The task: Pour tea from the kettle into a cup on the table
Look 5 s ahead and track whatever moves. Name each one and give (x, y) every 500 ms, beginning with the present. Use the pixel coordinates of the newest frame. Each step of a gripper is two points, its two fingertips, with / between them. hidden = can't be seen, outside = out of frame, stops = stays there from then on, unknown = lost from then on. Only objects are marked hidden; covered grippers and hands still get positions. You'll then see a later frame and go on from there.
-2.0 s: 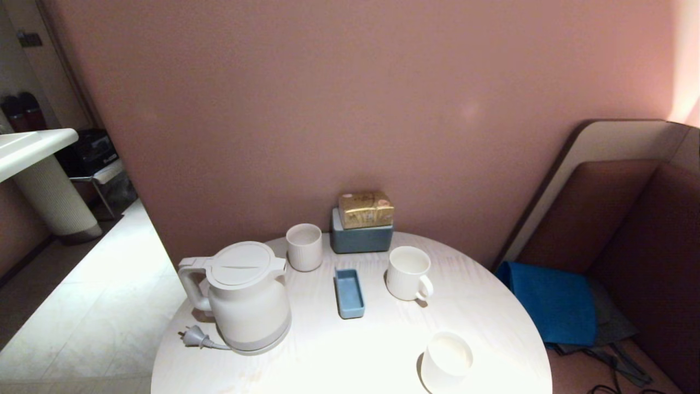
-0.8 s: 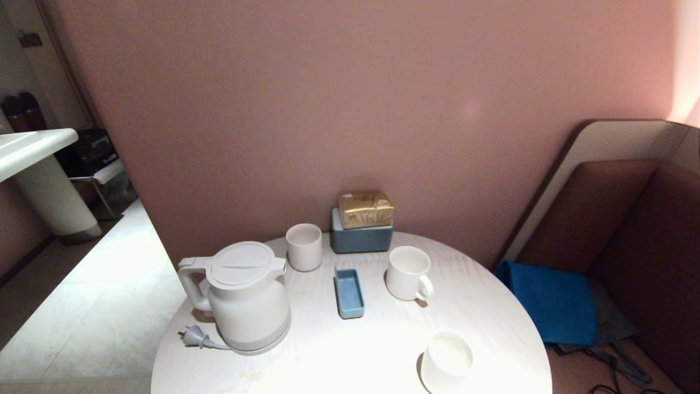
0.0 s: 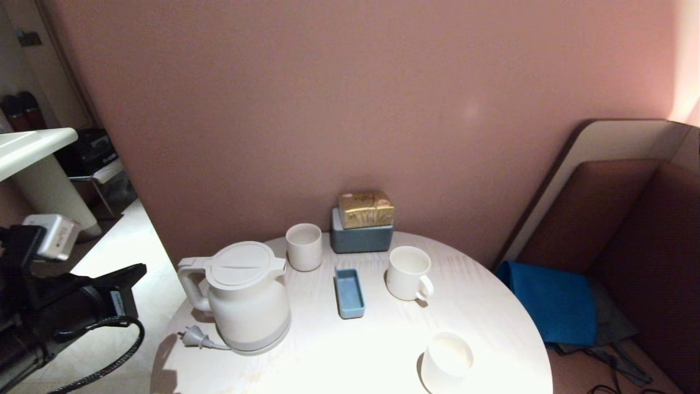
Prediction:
robot's left gripper: (142, 255)/(145, 255) (182, 282)/(184, 282) (189, 296)/(191, 296) (194, 288)/(196, 288) (191, 284)/(209, 285) (177, 284)/(214, 285) (171, 283)/(215, 284) (163, 272)/(212, 271) (166, 266)/(215, 263) (167, 261)/(215, 258) (167, 260)/(215, 256)

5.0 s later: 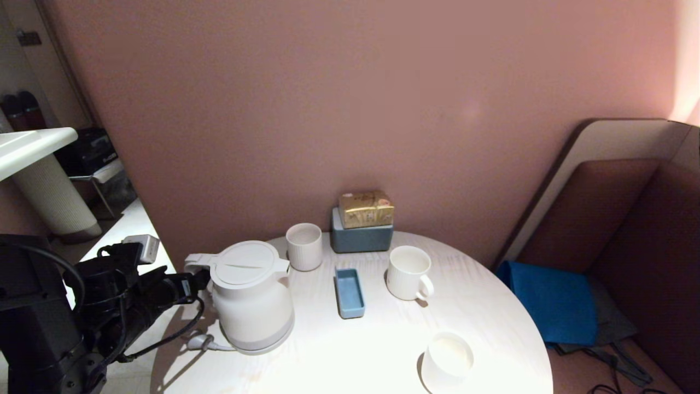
robot's left gripper: (167, 260)/(215, 256) (167, 260)/(215, 257) (167, 261)/(216, 257) (167, 261)/(216, 258) (166, 260)/(216, 257) (166, 259)/(215, 256) (176, 259)/(207, 258) (188, 259)/(196, 259) stops

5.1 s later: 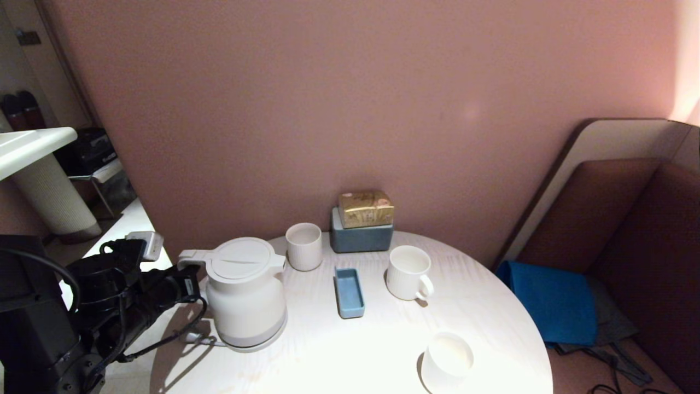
white electric kettle: (242, 291) (244, 273) (262, 257) (303, 250) (327, 258) (343, 252) (353, 241) (353, 235) (354, 228) (357, 226) (364, 223)
robot's left gripper: (187, 253)/(195, 252) (187, 228)/(196, 228) (205, 205)/(214, 205) (251, 191)/(260, 191) (276, 197)/(285, 197) (290, 196)/(298, 196) (307, 185)/(315, 186) (314, 180)/(322, 182) (320, 172)/(328, 174) (325, 169)/(333, 172) (341, 159)/(348, 163)

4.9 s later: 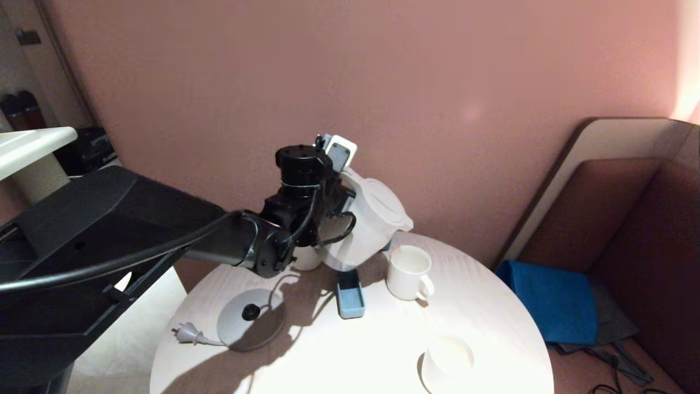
robot's left gripper: (336, 161)/(343, 164) (344, 161)/(351, 165) (344, 164)/(351, 169) (343, 160)/(349, 164) (343, 160)/(349, 164) (344, 160)/(350, 165) (346, 159)/(352, 165) (351, 159)/(357, 164) (359, 154)/(364, 160) (360, 156)/(366, 162) (350, 160)/(356, 165)

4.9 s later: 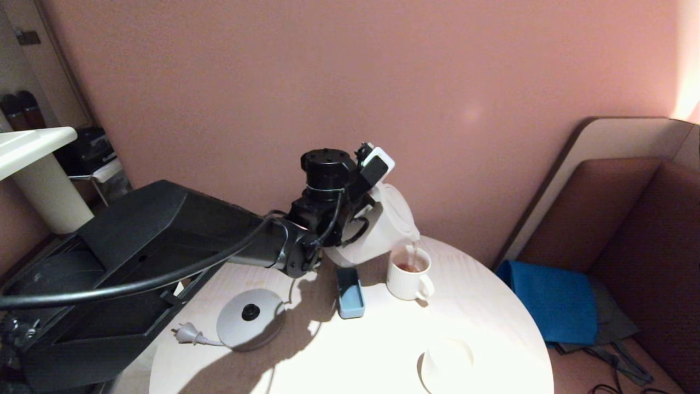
white electric kettle: (371, 222) (360, 216) (349, 209) (333, 221) (289, 239) (259, 246) (252, 258) (249, 271) (247, 279) (246, 282) (242, 286)
robot's left gripper: (355, 158)/(361, 163) (330, 166)/(337, 170) (317, 156)/(325, 157) (285, 170)/(294, 170) (235, 188)/(243, 187) (205, 200)/(213, 199) (197, 214)/(205, 213) (199, 247)/(207, 246) (196, 257)/(203, 256) (193, 249)/(201, 248) (187, 248)/(195, 247)

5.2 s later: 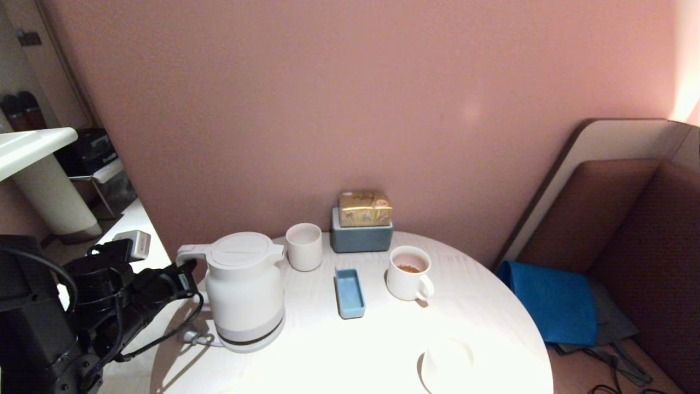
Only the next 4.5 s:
robot's left gripper: (186, 253)/(194, 252) (189, 266)/(196, 265) (187, 264)/(195, 263) (184, 262)/(192, 262) (184, 263)/(192, 263) (184, 263)/(192, 263) (183, 264)/(194, 264) (170, 265)/(206, 265) (157, 275)/(204, 275) (142, 287)/(196, 285)

